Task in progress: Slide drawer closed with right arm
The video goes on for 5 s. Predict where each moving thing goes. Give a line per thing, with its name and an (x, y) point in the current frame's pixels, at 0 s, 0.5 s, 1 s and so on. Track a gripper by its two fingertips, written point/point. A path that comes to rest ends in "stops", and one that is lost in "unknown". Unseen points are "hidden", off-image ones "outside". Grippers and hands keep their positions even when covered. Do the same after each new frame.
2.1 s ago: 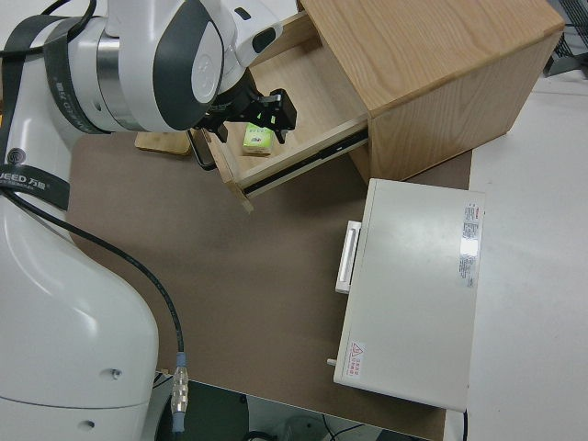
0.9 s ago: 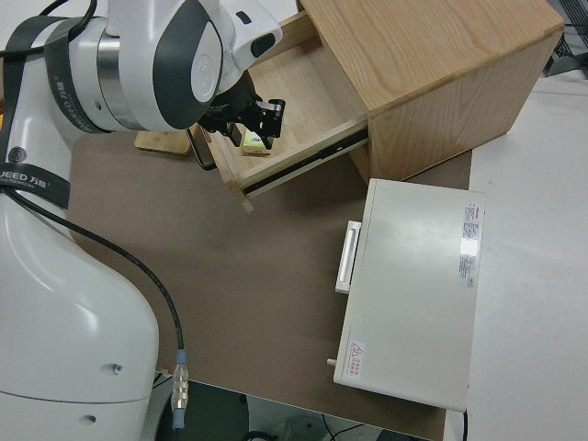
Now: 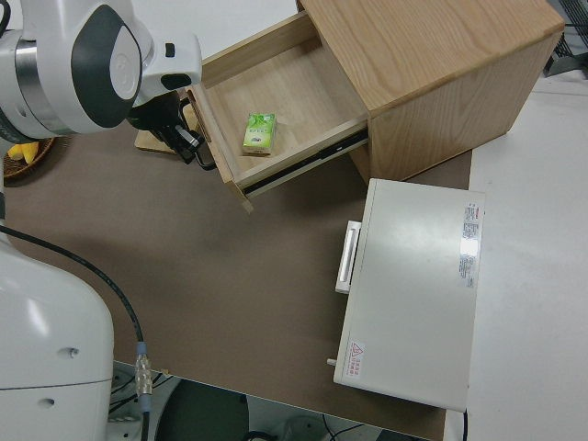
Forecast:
wooden drawer with black handle: (274, 110) (274, 110) (274, 110) (274, 110) (274, 110) (274, 110) (274, 110) (275, 110) (276, 109) (283, 106) (293, 101)
green tissue pack: (259, 134) (259, 134) (259, 134) (259, 134) (259, 134) (259, 134) (260, 134) (261, 133) (261, 133) (268, 129) (279, 123)
black robot gripper: (188, 163)/(195, 158) (151, 165)/(157, 160) (140, 172)/(147, 168) (139, 178)/(147, 174) (144, 183)/(151, 178) (155, 183)/(163, 179) (168, 180)/(175, 176) (179, 174)/(186, 170) (189, 169)/(197, 164) (201, 164)/(209, 160) (214, 160)/(222, 156)

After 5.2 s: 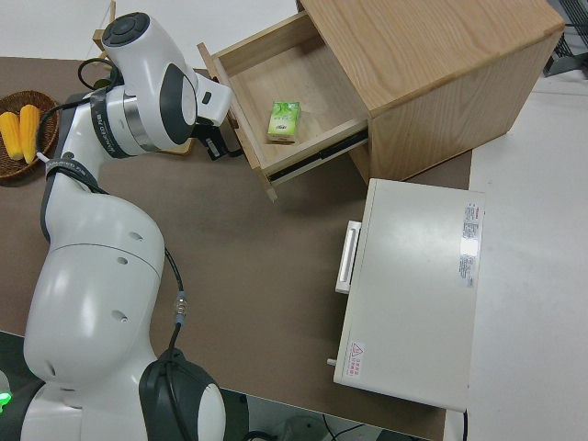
wooden drawer with black handle: (298, 99) (317, 90) (336, 81) (356, 71) (379, 60) (397, 51) stops
green tissue pack: (284, 121) (304, 111) (325, 102) (341, 94) hidden hidden hidden hidden hidden hidden hidden
black robot gripper: (219, 159)/(227, 154) (241, 151)/(249, 146) (263, 143)/(271, 139) (286, 136)/(293, 131) (310, 131)/(317, 126) (328, 126)/(335, 121) (322, 124)/(329, 119) (317, 121)/(323, 117) (298, 121)/(312, 121) (261, 126)/(296, 136) (241, 132)/(288, 145)

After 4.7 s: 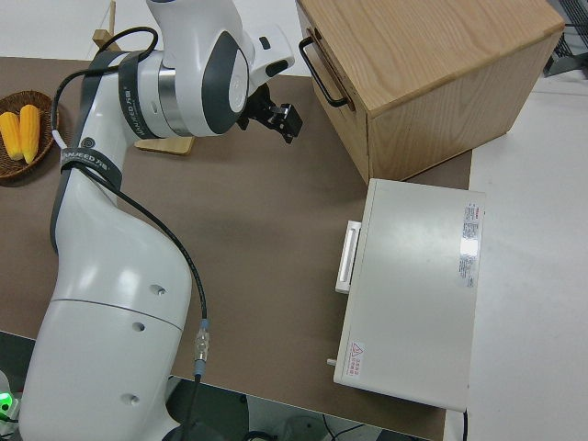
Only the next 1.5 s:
black robot gripper: (243, 129)/(288, 142) (239, 135)/(288, 147) (234, 142)/(288, 152) (231, 146)/(288, 155)

